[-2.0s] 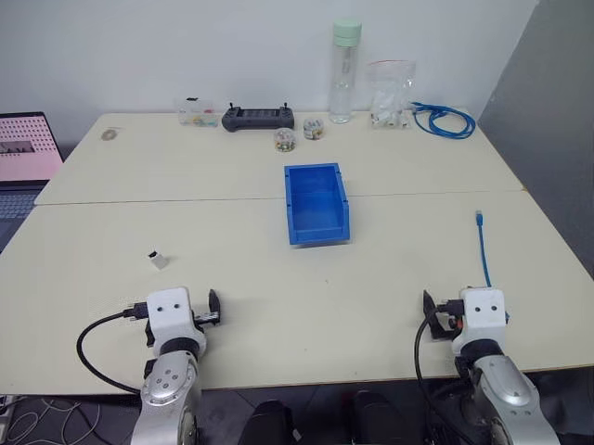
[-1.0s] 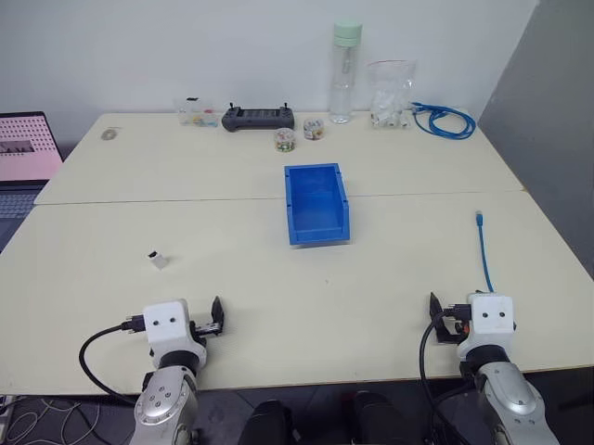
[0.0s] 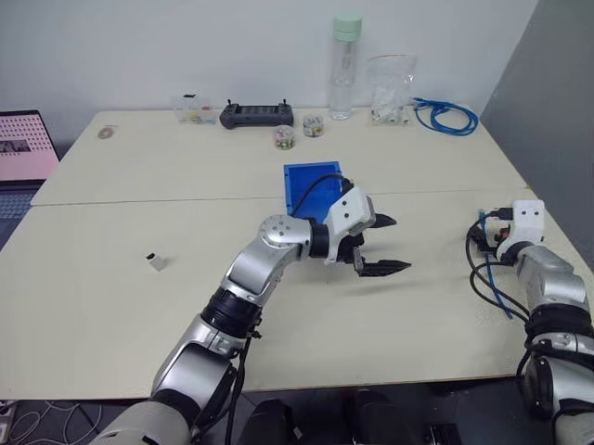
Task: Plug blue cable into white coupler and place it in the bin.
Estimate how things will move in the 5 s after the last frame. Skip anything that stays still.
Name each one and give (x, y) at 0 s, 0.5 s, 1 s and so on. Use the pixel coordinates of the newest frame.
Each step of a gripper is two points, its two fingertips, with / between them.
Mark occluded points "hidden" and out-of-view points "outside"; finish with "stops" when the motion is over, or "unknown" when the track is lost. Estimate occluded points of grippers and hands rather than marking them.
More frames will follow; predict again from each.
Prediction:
short blue ethernet cable: (485, 265) (490, 265) (463, 270) (384, 281) (329, 294) (319, 297) (319, 297) (319, 297) (316, 299) (399, 240) (394, 260)
left gripper: (397, 222)/(412, 264) (394, 229)/(407, 272) (358, 251)/(375, 290) (270, 299)/(300, 328) (215, 341)/(257, 354) (229, 302)/(259, 333) (256, 288)/(266, 321) (269, 296)/(267, 315) (257, 299)/(257, 307) (331, 281)/(330, 286) (335, 299)/(334, 303)
right gripper: (471, 228)/(503, 225) (477, 231)/(491, 230) (442, 243)/(446, 241) (348, 270)/(349, 266) (289, 300)/(288, 292) (310, 310)/(316, 279) (345, 323)/(356, 285) (368, 323)/(385, 288) (366, 313)/(382, 278) (345, 304)/(355, 290) (329, 290)/(335, 283)

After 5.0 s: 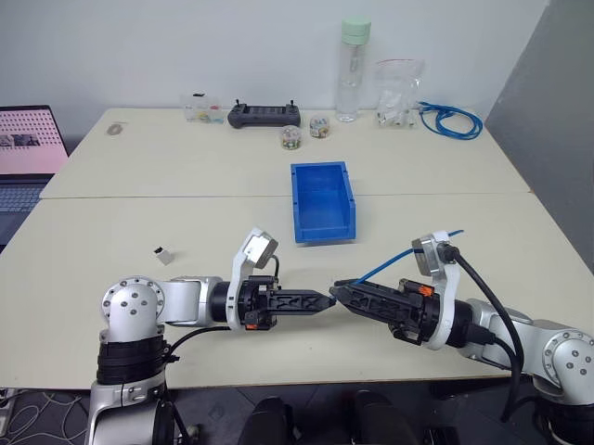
short blue ethernet cable: (394, 260) (397, 258) (399, 251) (399, 239) (399, 226) (398, 224) (398, 223) (399, 220) (381, 222) (375, 232) (370, 232)
small white coupler: (159, 260) (159, 260) (159, 260) (159, 260) (159, 260) hidden hidden hidden (326, 294) (326, 297) (326, 299)
left gripper: (335, 299)/(334, 303) (338, 298)/(337, 302) (296, 289)/(305, 291) (224, 273)/(250, 272) (151, 257)/(195, 252) (154, 257)/(189, 242) (171, 255)/(186, 248) (212, 262)/(226, 263) (333, 292)/(338, 306) (333, 294)/(338, 308) (333, 295)/(338, 310)
right gripper: (329, 290)/(335, 283) (329, 287)/(333, 282) (332, 279)/(335, 274) (334, 265)/(337, 262) (337, 252)/(339, 249) (335, 249)/(337, 246) (334, 248)/(336, 245) (333, 253)/(334, 249) (319, 280)/(321, 273) (319, 289)/(321, 282) (318, 294)/(320, 286)

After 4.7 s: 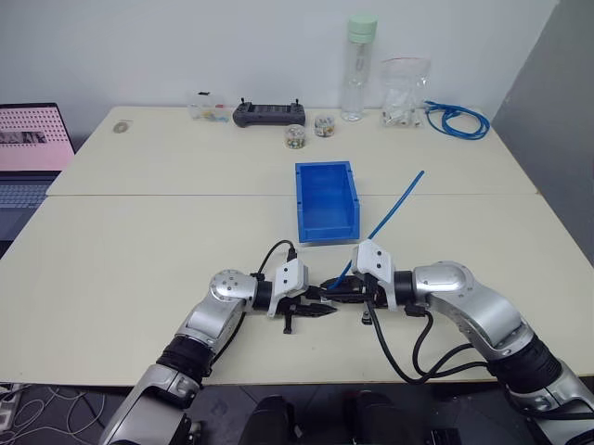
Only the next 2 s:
short blue ethernet cable: (373, 234) (367, 230) (364, 230) (362, 232) (353, 235)

